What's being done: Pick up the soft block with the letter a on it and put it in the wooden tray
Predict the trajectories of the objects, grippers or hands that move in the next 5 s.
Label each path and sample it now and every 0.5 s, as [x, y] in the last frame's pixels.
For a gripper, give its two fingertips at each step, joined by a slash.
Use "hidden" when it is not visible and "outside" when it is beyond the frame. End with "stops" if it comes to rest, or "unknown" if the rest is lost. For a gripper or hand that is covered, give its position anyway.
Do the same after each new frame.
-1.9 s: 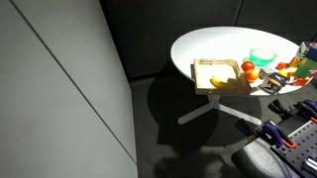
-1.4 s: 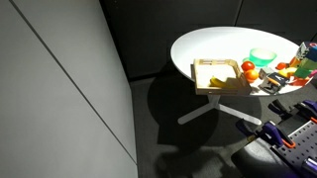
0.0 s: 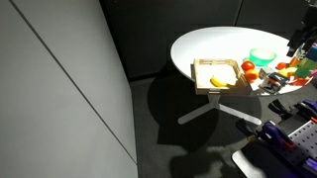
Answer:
soft block with letter A: [274, 83] [274, 83] [274, 83] [274, 83] [274, 83] [274, 83] [274, 83] [274, 83] [276, 80] [274, 72] [263, 62]
gripper: [304, 50]/[290, 56] [304, 57]/[289, 64] [303, 59]/[289, 66] [301, 63]/[287, 69] [293, 70]/[278, 76] [287, 72]/[273, 79] [284, 75]/[271, 82] [282, 80]/[272, 85] [280, 79]/[275, 82] [279, 70]/[275, 72] [267, 61]/[263, 62]

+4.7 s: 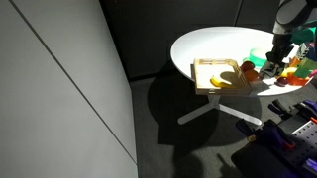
soft block with letter A: [272, 68] [259, 60] [254, 58] [253, 58] [249, 58] [241, 56] [228, 56] [217, 60] [207, 65] [209, 68] [210, 68]
gripper: [277, 67]/[273, 68] [262, 59]/[258, 60] [257, 58]/[254, 58] [257, 58]/[254, 58] [254, 56]/[251, 57] [244, 55]/[241, 56] [230, 55]/[228, 56] [222, 55]/[219, 56] [222, 51]/[212, 55] [224, 45]/[212, 48] [232, 39]/[219, 42]

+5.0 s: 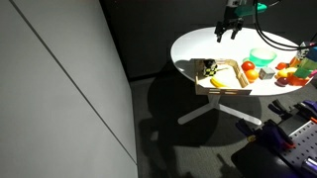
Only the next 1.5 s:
gripper: [232, 39]/[219, 42] [244, 31]/[231, 34] [257, 22]/[243, 26] [268, 14]/[254, 18]

